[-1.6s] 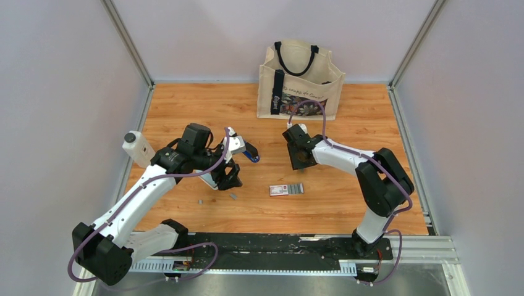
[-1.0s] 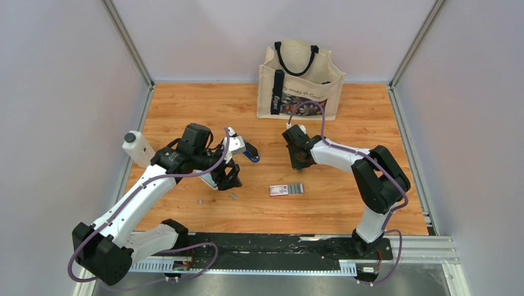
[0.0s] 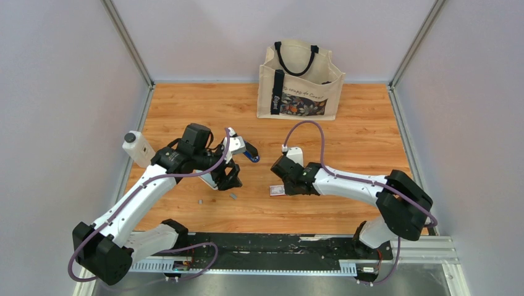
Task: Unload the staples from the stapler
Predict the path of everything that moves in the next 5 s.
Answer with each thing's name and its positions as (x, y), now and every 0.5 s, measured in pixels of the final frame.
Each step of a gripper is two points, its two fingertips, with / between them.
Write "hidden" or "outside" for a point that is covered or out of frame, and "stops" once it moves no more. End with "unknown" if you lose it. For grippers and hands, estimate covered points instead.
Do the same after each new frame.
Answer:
robot's right gripper: (291, 189)/(292, 188) (291, 189)/(292, 189) (289, 187)/(291, 186) (290, 186)/(292, 185) (289, 185)/(291, 185) (289, 185)/(291, 184) (291, 185)/(294, 185) (289, 186)/(295, 185) (287, 179)/(293, 178) (293, 176)/(296, 176) (291, 176)/(294, 176)

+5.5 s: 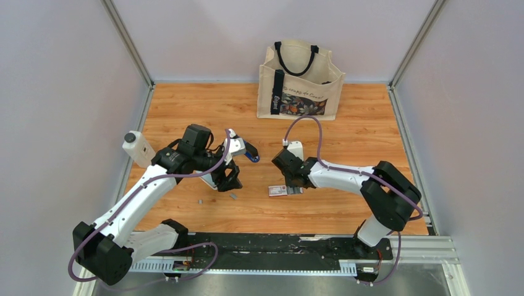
small silver staple strip: (233, 196) (233, 196) (233, 196) (233, 196) (233, 196) hidden hidden hidden hidden hidden (271, 147)
robot's left gripper: (237, 168)/(242, 186) (237, 168)/(242, 186) (237, 177)/(239, 197) (236, 181)/(233, 200) (238, 184)/(232, 200) (240, 191)/(235, 201) (238, 193)/(235, 201) (234, 196)/(233, 197) (249, 185)/(248, 187) (271, 145)/(272, 146) (273, 141)/(273, 142)
robot's right gripper: (292, 181)/(294, 180) (292, 182)/(294, 181) (297, 163)/(304, 163) (307, 169)/(314, 169) (308, 168)/(315, 168) (309, 171)/(316, 171) (309, 171)/(316, 171) (309, 171)/(316, 171) (308, 170)/(315, 170) (287, 159)/(293, 157) (277, 151)/(281, 147)

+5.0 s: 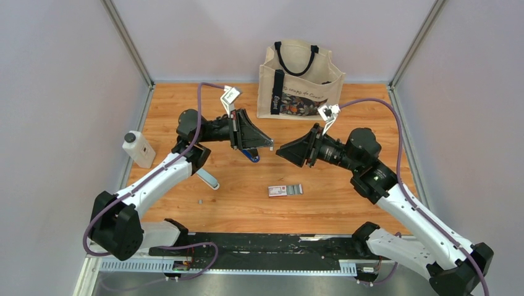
small silver staple strip: (271, 147) (271, 147) (270, 146) (270, 146) (271, 146) (271, 147) (272, 148) (285, 165) (299, 187) (300, 190) hidden
robot's left gripper: (273, 141)/(273, 142) (273, 142)/(272, 143) (272, 142)/(272, 143) (271, 144)/(271, 144) (271, 144)/(271, 144) (271, 144)/(271, 145) (271, 145)/(271, 146) (261, 132)/(265, 138) (243, 152)/(249, 159) (238, 169)/(243, 176) (238, 168)/(243, 175)
robot's right gripper: (277, 151)/(281, 147) (271, 148)/(274, 145) (268, 147)/(270, 145) (268, 149)/(270, 147) (268, 152)/(269, 150) (268, 151)/(269, 150) (269, 152)/(269, 151) (283, 169)/(284, 169) (302, 191)/(304, 191) (301, 194)/(303, 193) (298, 193)/(300, 192)

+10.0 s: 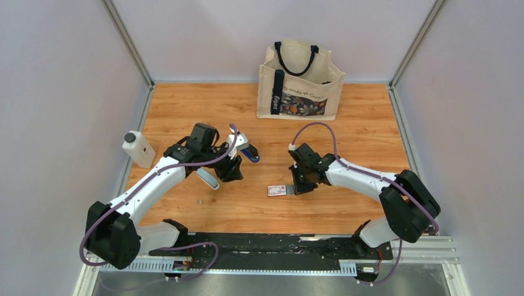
robot's left gripper: (239, 170)/(243, 178) (242, 174)/(245, 182) (252, 184)/(254, 193) (256, 181)/(259, 191) (260, 182)/(262, 191) (263, 182)/(265, 191) (264, 182)/(265, 191) (264, 182)/(265, 191) (264, 182)/(265, 191) (264, 182)/(265, 191) (255, 171)/(258, 180)
robot's right gripper: (296, 193)/(296, 193) (304, 178)/(305, 178) (302, 188)/(303, 188) (302, 188)/(303, 188) (299, 189)/(300, 189) (297, 188)/(298, 188) (295, 188)/(296, 188) (289, 191)/(290, 191) (282, 192)/(285, 192) (282, 191)/(286, 192) (293, 188)/(299, 189)

